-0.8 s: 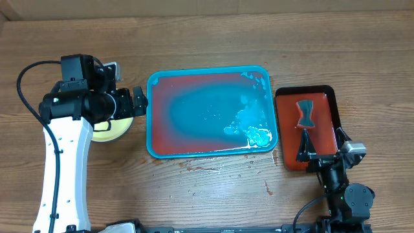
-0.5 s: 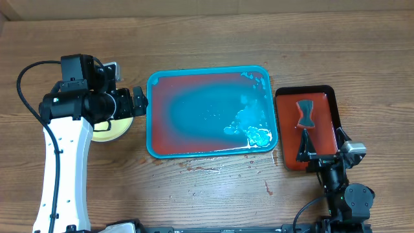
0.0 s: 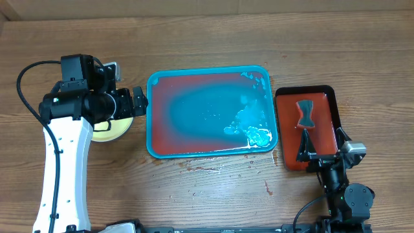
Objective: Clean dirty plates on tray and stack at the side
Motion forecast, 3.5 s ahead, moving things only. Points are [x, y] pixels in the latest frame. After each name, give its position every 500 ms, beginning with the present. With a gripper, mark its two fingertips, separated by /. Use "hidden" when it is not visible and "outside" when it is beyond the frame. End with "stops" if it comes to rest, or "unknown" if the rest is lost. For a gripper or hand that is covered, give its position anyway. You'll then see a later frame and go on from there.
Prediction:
robot's left gripper: [114, 108]/[146, 101] [95, 91]/[133, 89] [101, 122]/[139, 122] [104, 129]/[143, 131] [113, 136]/[148, 137] stops

